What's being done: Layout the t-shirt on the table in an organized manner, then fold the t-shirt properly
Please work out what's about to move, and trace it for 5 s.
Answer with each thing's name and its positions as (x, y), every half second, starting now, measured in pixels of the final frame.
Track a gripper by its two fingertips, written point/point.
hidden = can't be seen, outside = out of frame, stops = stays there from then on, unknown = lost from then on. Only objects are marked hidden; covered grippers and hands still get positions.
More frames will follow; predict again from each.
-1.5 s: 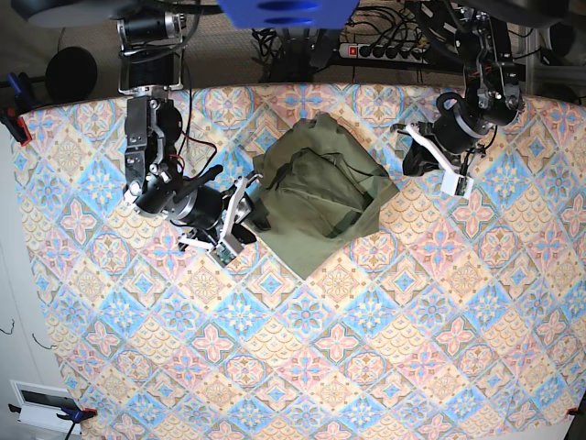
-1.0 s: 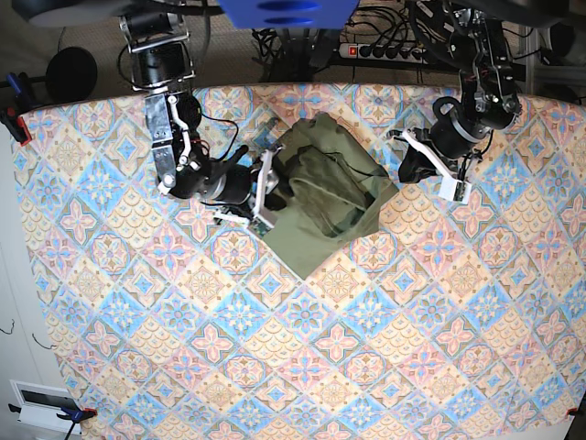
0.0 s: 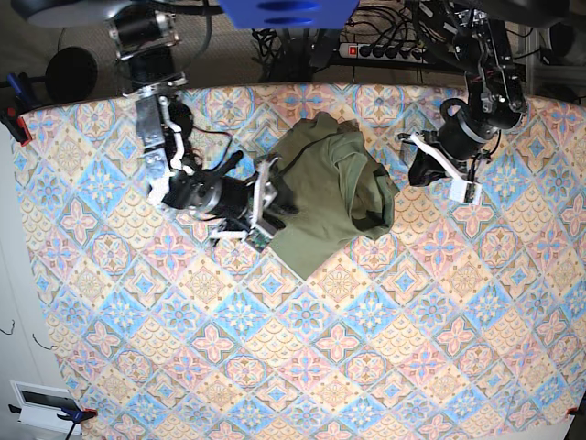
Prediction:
olive green t-shirt: (321, 194) (323, 193) (324, 192) (324, 192) (324, 192) (323, 192) (317, 192) (321, 198) (322, 210) (325, 215) (326, 215)
robot's left gripper: (409, 173)/(409, 173) (425, 171)/(425, 171) (416, 167)/(415, 167) (356, 142)/(356, 142) (329, 142)/(329, 142) (307, 134)/(306, 134) (319, 137)/(318, 136) (351, 165)/(351, 165) (357, 204)/(356, 204) (363, 172)/(362, 171) (364, 150)/(364, 150)
robot's right gripper: (290, 200)/(280, 213) (332, 212)/(328, 218) (362, 175)/(359, 181) (338, 238)/(334, 244) (304, 250)/(300, 256) (299, 249)/(295, 254) (270, 247)/(268, 253) (236, 220)/(233, 225) (213, 233)/(210, 239) (243, 255)/(242, 255) (277, 257)/(277, 257)

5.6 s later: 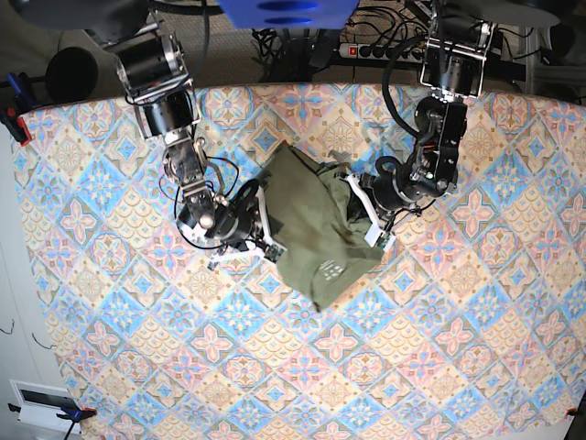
olive green t-shirt: (316, 225) (287, 225) (289, 225) (289, 225) (290, 226) (290, 226) (290, 226) (278, 228) (252, 231) (207, 238) (170, 242)
robot's left gripper: (351, 201)/(350, 201) (334, 226)/(333, 226) (370, 246)/(370, 246) (410, 209)/(409, 209) (407, 198)/(407, 198) stops
robot's right gripper: (254, 221)/(253, 222) (218, 203)/(217, 203) (229, 200)/(229, 200) (302, 189)/(301, 190) (311, 199)/(311, 199) (336, 201)/(336, 202) (338, 196)/(338, 197) (315, 214)/(315, 214) (277, 214)/(277, 214) (226, 223)/(226, 223) (182, 231)/(182, 231)

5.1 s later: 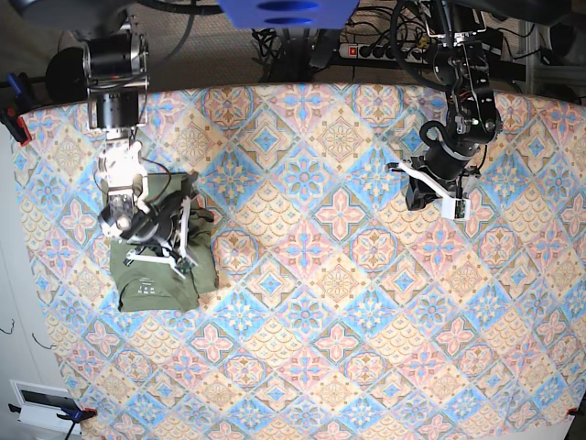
olive green t-shirt: (163, 243) (163, 243) (168, 242) (177, 236) stops
robot's left gripper: (406, 198)/(406, 198) (406, 198)/(405, 198) (399, 197)/(398, 197) (399, 197)/(398, 197) (399, 193)/(399, 193) (416, 152)/(415, 152) (433, 74)/(432, 74) (428, 26)/(428, 26) (402, 13)/(401, 13) (377, 24)/(376, 24) (359, 26)/(359, 26)
robot's right gripper: (178, 231)/(178, 231) (148, 244)/(148, 244) (165, 225)/(165, 225) (180, 225)/(180, 225) (149, 212)/(149, 212) (116, 155)/(116, 155) (93, 81)/(93, 81) (121, 34)/(121, 34) (152, 17)/(152, 17) (184, 9)/(184, 9) (223, 19)/(223, 19)

